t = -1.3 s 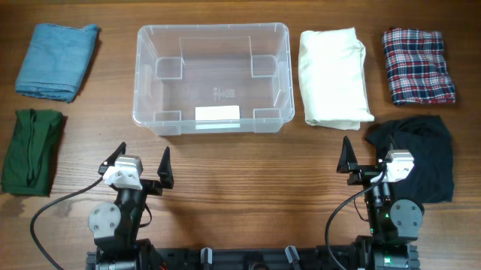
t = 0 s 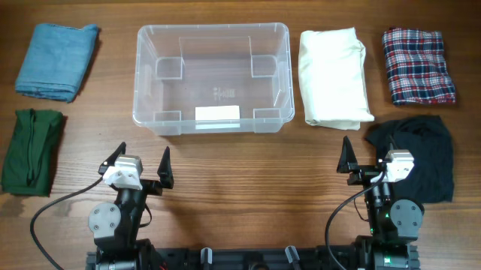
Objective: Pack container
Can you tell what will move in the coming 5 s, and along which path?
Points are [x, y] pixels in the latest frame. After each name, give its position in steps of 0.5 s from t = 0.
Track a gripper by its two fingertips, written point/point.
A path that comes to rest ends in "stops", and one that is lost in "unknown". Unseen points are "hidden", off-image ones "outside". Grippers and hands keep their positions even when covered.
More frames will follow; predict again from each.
robot's right gripper: [347, 137]/[387, 136] [353, 136]/[396, 137] [354, 136]/[396, 137] [350, 136]/[391, 137] [368, 92]/[413, 93] [383, 47]/[410, 52] [368, 68]/[389, 71] [356, 87]/[375, 91] [347, 87]/[367, 90] [340, 81]/[359, 84] [327, 78]/[345, 79]

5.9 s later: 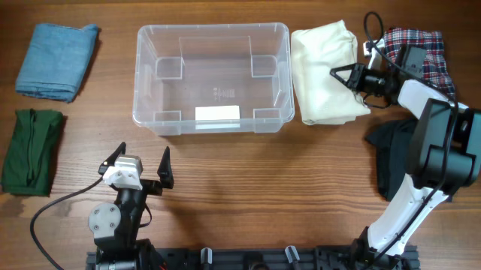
cream folded cloth: [327, 73] [342, 57] [330, 46] [275, 48] [234, 53] [216, 57] [215, 49] [221, 54] [224, 57] stops
robot's right gripper: [334, 71]/[335, 71] [350, 46]/[351, 46] [341, 34]/[343, 34] [267, 51]/[269, 49] [230, 59]/[231, 56] [229, 61]/[229, 58] [223, 50]/[223, 48] [228, 52]/[227, 50] [231, 53]/[230, 51] [229, 59]/[223, 40] [229, 60]/[221, 35]

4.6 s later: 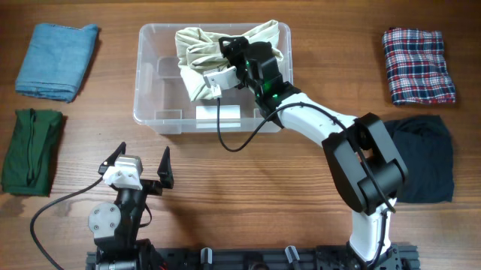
cream folded cloth: [225, 59] [225, 59] [225, 60] [225, 69] [225, 76] [226, 76] [226, 76] [226, 76] [226, 76] [226, 78] [227, 80]
robot's right gripper: [228, 59]/[221, 40] [229, 59]/[222, 34] [233, 66]/[226, 33] [226, 61]/[242, 21] [230, 94]/[252, 58] [214, 63]/[232, 42] [221, 33]/[224, 31] [213, 37]/[215, 35] [224, 29]/[225, 27] [223, 37]/[224, 36] [222, 43]/[223, 41]

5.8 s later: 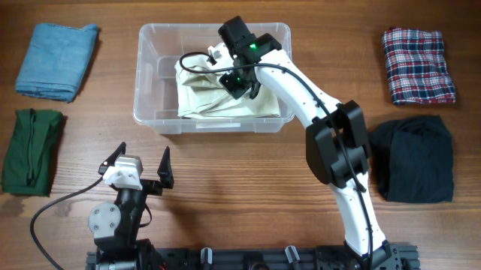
robot's right gripper: [233, 86]/[233, 86] [233, 57]/[233, 57] [273, 36]/[273, 36] [261, 48]/[261, 48] [260, 72]/[260, 72] [260, 79]/[261, 79] [244, 67]/[244, 67] [206, 58]/[206, 58] [191, 66]/[191, 66] [192, 93]/[192, 93] [193, 95]/[193, 95]

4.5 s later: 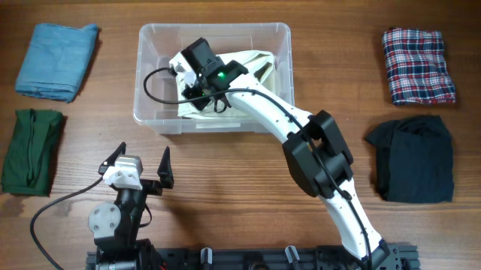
red plaid folded cloth: [418, 67] [418, 67] [418, 67] [418, 67] [418, 67] [418, 67] [418, 67] [418, 67] [418, 67] [412, 63] [400, 55]
robot's right gripper: [192, 93]/[192, 93] [193, 95]/[193, 95] [179, 59]/[207, 29] [293, 14]/[328, 2] [404, 1]/[441, 6] [440, 36]/[465, 54] [463, 56]/[477, 85] [453, 79]/[462, 110] [451, 82]/[459, 111] [440, 66]/[445, 93] [415, 68]/[417, 76]

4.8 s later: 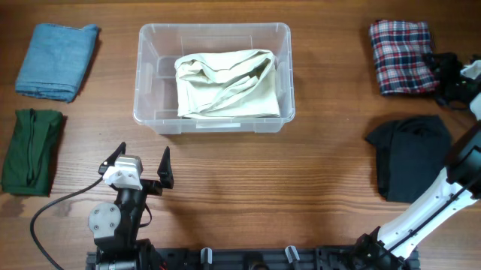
red plaid folded cloth: [404, 58] [395, 52] [404, 47] [394, 36] [322, 27] [228, 40] [197, 49] [196, 49] [213, 52] [231, 51] [243, 46]
robot's right gripper: [423, 58]/[428, 81] [413, 71]/[413, 73] [416, 62]/[416, 64] [427, 19]/[429, 21] [337, 5]/[340, 5] [221, 39]/[224, 37] [207, 43]/[209, 41] [204, 40]/[207, 38] [209, 52]/[211, 50] [269, 34]/[272, 34] [275, 33]/[279, 32]

